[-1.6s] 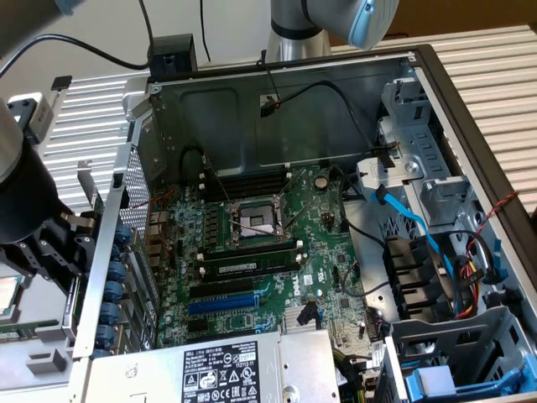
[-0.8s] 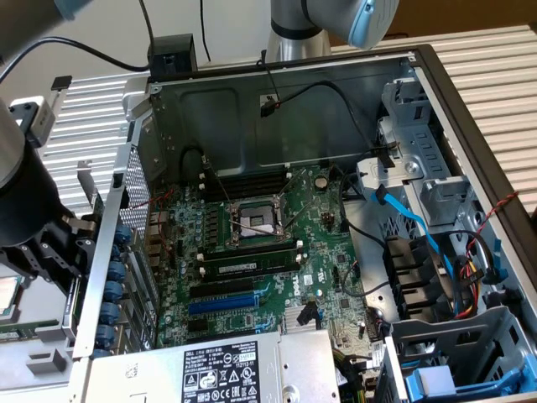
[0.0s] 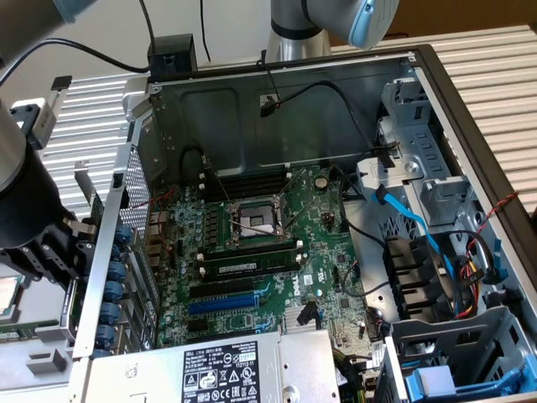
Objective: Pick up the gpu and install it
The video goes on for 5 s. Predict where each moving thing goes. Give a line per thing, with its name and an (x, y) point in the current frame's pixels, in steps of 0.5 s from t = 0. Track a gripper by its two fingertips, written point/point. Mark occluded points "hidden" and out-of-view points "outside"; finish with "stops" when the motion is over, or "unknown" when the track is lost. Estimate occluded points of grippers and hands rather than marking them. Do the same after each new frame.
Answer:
graphics card: (83, 268) (83, 267) (83, 266) (82, 266) (82, 265) (81, 266) (80, 266) (79, 266) (75, 262) (71, 258) (68, 254)
black two-finger gripper: (72, 296)/(90, 293) (72, 295)/(89, 292) (72, 295)/(88, 292) (71, 294)/(87, 291) (71, 293)/(86, 290) (70, 293)/(85, 290) (68, 292)/(83, 290) (67, 292)/(81, 290) (63, 287)/(78, 286) (59, 282)/(75, 281) (55, 277)/(72, 277)

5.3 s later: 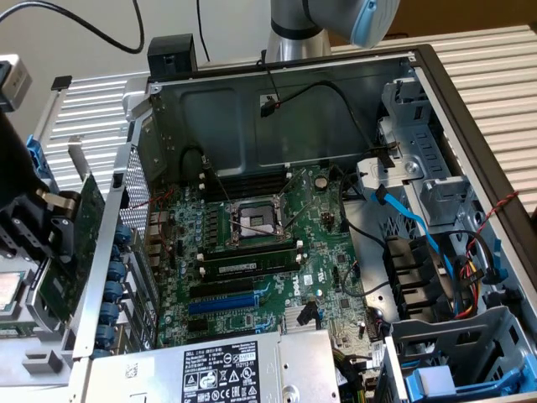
graphics card: (65, 251) (60, 242) (51, 226) (42, 208) (34, 191) (28, 178) (22, 165) (17, 152) (11, 137) (9, 126) (13, 124)
black two-finger gripper: (52, 275)/(71, 274) (44, 264)/(64, 264) (33, 248)/(55, 247) (23, 230)/(46, 230) (13, 212)/(36, 212) (9, 200)/(29, 199) (4, 187)/(23, 186) (0, 174)/(16, 173) (0, 158)/(10, 158) (0, 148)/(8, 147) (0, 146)/(12, 145)

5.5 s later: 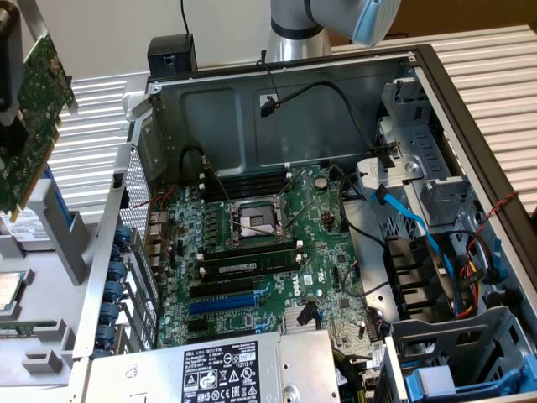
graphics card: (18, 123) (33, 123) (48, 122) (65, 122) (88, 121) (111, 120) (134, 119) (157, 118) (181, 117) (203, 116) (225, 115)
black two-finger gripper: (0, 146)/(17, 145) (11, 146)/(34, 145) (26, 146)/(50, 145) (42, 145)/(67, 144) (66, 144)/(91, 143) (91, 143)/(116, 141) (115, 141)/(140, 139) (139, 140)/(164, 138) (164, 138)/(190, 135) (188, 136)/(214, 132) (211, 133)/(237, 130)

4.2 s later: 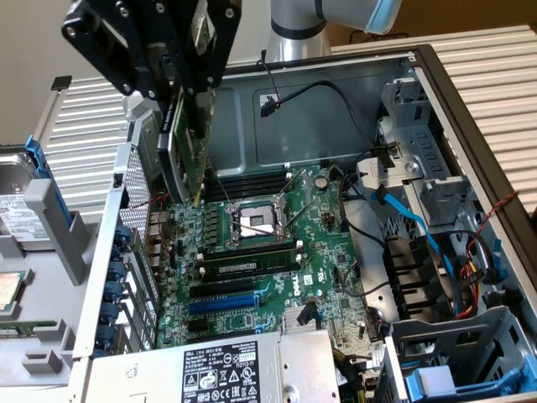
graphics card: (190, 117) (212, 116) (225, 115) stops
black two-finger gripper: (174, 137)/(200, 133) (197, 135)/(223, 131) (210, 134)/(236, 130) (210, 134)/(236, 129) (210, 134)/(236, 128) stops

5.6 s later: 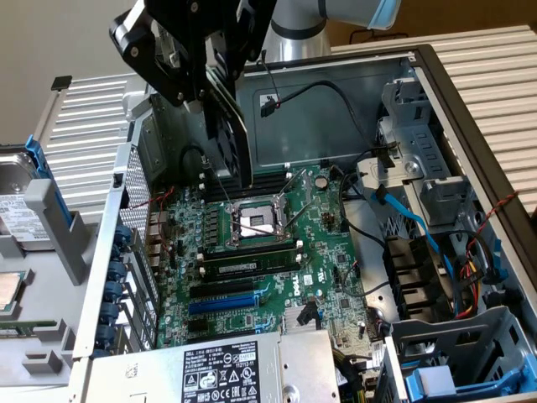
graphics card: (221, 116) (220, 116) (219, 117) (219, 118) (220, 118) (220, 118) (219, 118) (218, 119) (217, 119) (213, 119) (210, 120)
black two-finger gripper: (212, 138)/(233, 123) (213, 138)/(233, 123) (214, 139)/(233, 122) (216, 139)/(234, 122) (218, 139)/(235, 122) (220, 139)/(236, 122) (222, 139)/(236, 121) (223, 140)/(236, 121) (224, 141)/(236, 121) (222, 142)/(233, 121) (219, 143)/(231, 122)

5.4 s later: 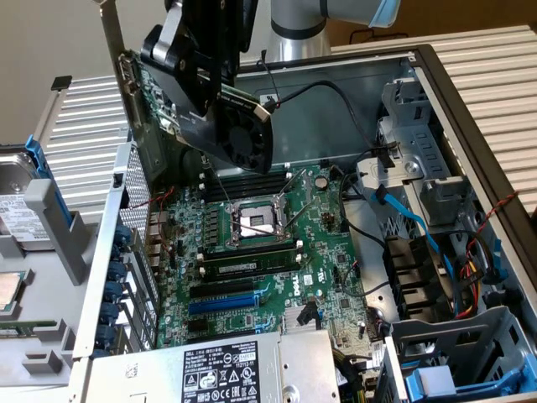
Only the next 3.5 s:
graphics card: (206, 120) (201, 120) (195, 120) (190, 121) (190, 121) (192, 122) stops
black two-finger gripper: (217, 144)/(228, 123) (213, 145)/(222, 123) (208, 146)/(216, 124) (205, 147)/(211, 125) (207, 147)/(213, 125) (212, 147)/(216, 126) (216, 148)/(219, 126) (219, 148)/(222, 126)

